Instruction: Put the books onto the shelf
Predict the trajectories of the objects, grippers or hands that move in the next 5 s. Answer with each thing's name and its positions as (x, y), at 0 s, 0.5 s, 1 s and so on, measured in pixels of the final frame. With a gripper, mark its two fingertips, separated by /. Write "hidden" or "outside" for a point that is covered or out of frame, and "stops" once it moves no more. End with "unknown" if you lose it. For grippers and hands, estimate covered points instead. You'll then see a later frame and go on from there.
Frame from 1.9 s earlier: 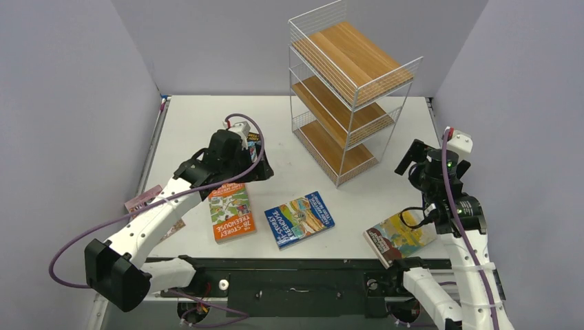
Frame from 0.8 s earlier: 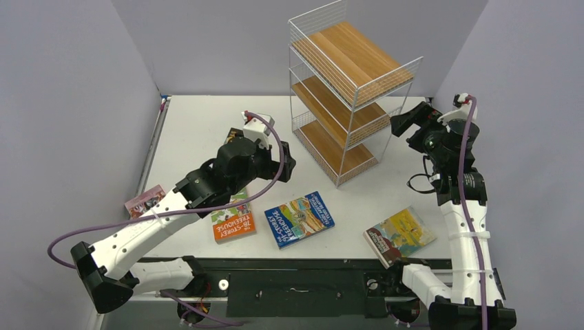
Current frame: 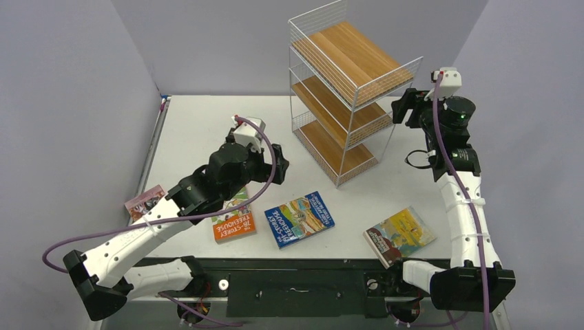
white wire shelf with wooden tiers: (348, 98) (348, 98) (348, 98) (348, 98) (348, 99) (356, 100) (377, 102) (384, 103) (378, 103) (340, 95) (337, 95)
robot's left gripper: (259, 155)/(288, 161) (256, 148)/(282, 148) (256, 143)/(280, 141) (260, 146)/(283, 145) (260, 149)/(283, 147) (268, 144)/(289, 138) (279, 129)/(298, 121) (277, 141)/(297, 134) (278, 148)/(299, 141) (273, 146)/(292, 137) (275, 149)/(298, 145)
robot's right gripper: (394, 103)/(417, 102) (392, 101)/(413, 98) (394, 97)/(409, 95) (394, 94)/(406, 93) (399, 93)/(403, 93) (408, 97)/(411, 97) (425, 119)/(428, 120) (416, 133)/(430, 139) (401, 133)/(414, 139) (311, 134)/(322, 136) (326, 165)/(345, 161)

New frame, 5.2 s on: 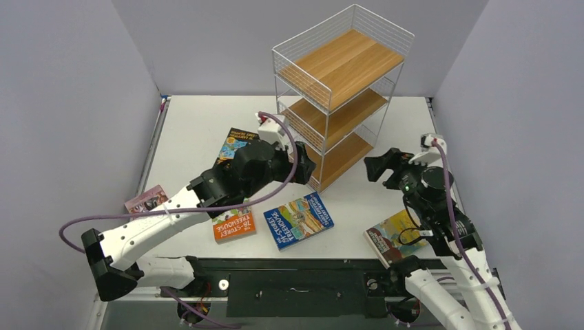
white wire shelf with wooden tiers: (337, 95) (337, 95) (327, 88) (325, 87) (324, 86) (328, 87) (333, 88) stops
robot's left gripper: (287, 157)/(314, 162) (312, 155)/(340, 160) (272, 132)/(294, 129) (263, 146)/(287, 144) (241, 158)/(266, 155) (233, 165)/(258, 161) (231, 166)/(257, 161) (235, 180)/(261, 175) (255, 225)/(281, 225) (258, 225)/(284, 225) (264, 218)/(290, 220)
robot's right gripper: (365, 158)/(389, 161) (385, 156)/(410, 163) (386, 157)/(411, 165) (372, 147)/(397, 152) (368, 104)/(391, 105) (375, 90)/(377, 90) (382, 110)/(389, 111) (390, 127)/(418, 135) (343, 194)/(363, 206) (403, 202)/(419, 226) (390, 212)/(406, 234)

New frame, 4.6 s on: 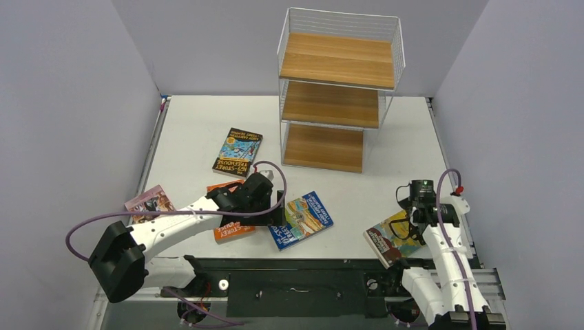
yellow and brown book: (400, 236) (390, 225) (366, 210) (359, 206) (359, 206) (356, 204) (360, 206) (359, 208) (356, 208) (361, 208) (366, 206)
robot's left gripper: (260, 223)/(285, 223) (265, 217)/(291, 219) (276, 209)/(302, 213) (313, 199)/(336, 207) (333, 199)/(353, 204) (339, 197)/(359, 200) (348, 196)/(349, 197) (343, 202)/(345, 202) (341, 202)/(343, 201) (341, 203)/(348, 202) (318, 199)/(341, 208)
robot's right gripper: (409, 210)/(423, 235) (378, 205)/(397, 224) (354, 191)/(374, 206) (366, 201)/(385, 217) (366, 196)/(379, 212) (365, 199)/(374, 212) (366, 201)/(373, 213) (368, 202)/(378, 218) (363, 208)/(367, 218) (363, 214)/(364, 218) (370, 210)/(373, 214)

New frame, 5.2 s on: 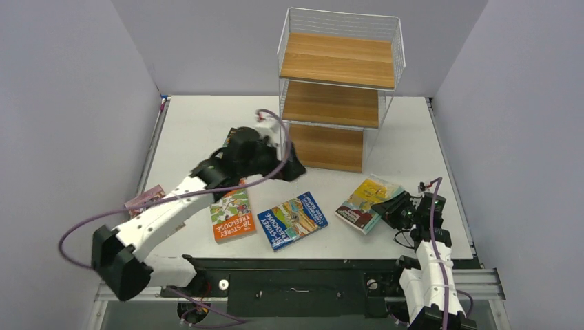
white wire shelf with wooden tiers: (336, 89) (336, 89) (342, 90) (347, 95) stops
yellow and brown book: (369, 204) (366, 191) (361, 178) (363, 175) (332, 177) (332, 158) (332, 152) (332, 160) stops
robot's left gripper: (282, 165)/(305, 169) (243, 141)/(263, 129) (268, 157)/(288, 147) (283, 168)/(302, 160) (267, 171)/(288, 163) (232, 172)/(251, 161) (230, 173)/(250, 162) (228, 172)/(248, 161) (225, 171)/(246, 160) stops
robot's right gripper: (373, 206)/(376, 210) (371, 197)/(373, 201) (366, 183)/(369, 185) (367, 181)/(369, 184) (337, 181)/(338, 184) (331, 156)/(333, 161) (335, 161)/(336, 166) (331, 161)/(333, 166) (330, 157)/(332, 170) (330, 161)/(333, 174) (331, 163)/(333, 171)

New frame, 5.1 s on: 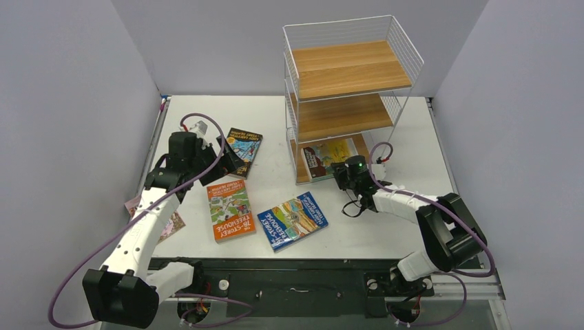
blue Treehouse book: (292, 222) (292, 222) (292, 222) (292, 222) (292, 222) (292, 222) (293, 222) (301, 227) (320, 233) (328, 227) (328, 225)
robot's left gripper: (223, 173)/(244, 163) (224, 177)/(244, 166) (225, 177)/(245, 166) (225, 177)/(245, 165) (226, 210)/(248, 197) (243, 215)/(266, 212) (261, 200)/(284, 205) (288, 219)/(307, 222) (299, 227)/(313, 228) (312, 224)/(314, 224) (312, 226)/(314, 225)
robot's right gripper: (332, 165)/(334, 172) (331, 171)/(334, 178) (326, 170)/(328, 174) (326, 164)/(329, 172) (342, 179)/(354, 190) (352, 183)/(364, 190) (347, 194)/(359, 205) (348, 212)/(358, 227) (340, 215)/(349, 229) (339, 212)/(348, 225) (339, 208)/(345, 216)

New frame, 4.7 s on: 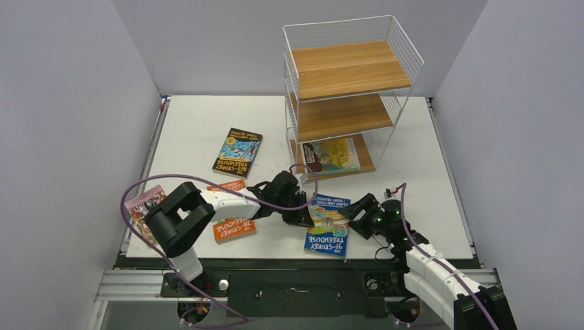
blue Treehouse book: (328, 225) (328, 225) (329, 224) (329, 223) (331, 221) (332, 219) (333, 219) (339, 215) (343, 195) (355, 167) (344, 151)
robot's left gripper: (312, 225)/(314, 225) (310, 226)/(312, 226) (309, 227)/(311, 226) (313, 222)/(315, 222) (314, 218)/(316, 218) (314, 218)/(316, 217) (311, 219)/(315, 219) (284, 213)/(302, 214) (246, 188)/(264, 183) (237, 194)/(257, 188) (229, 192)/(249, 186)
robot's right gripper: (338, 211)/(347, 222) (339, 206)/(342, 210) (327, 199)/(334, 205) (323, 223)/(333, 228) (327, 219)/(336, 224) (332, 220)/(339, 225) (338, 222)/(341, 225) (342, 219)/(346, 222) (344, 198)/(348, 202) (355, 169)/(356, 174) (341, 149)/(342, 155)

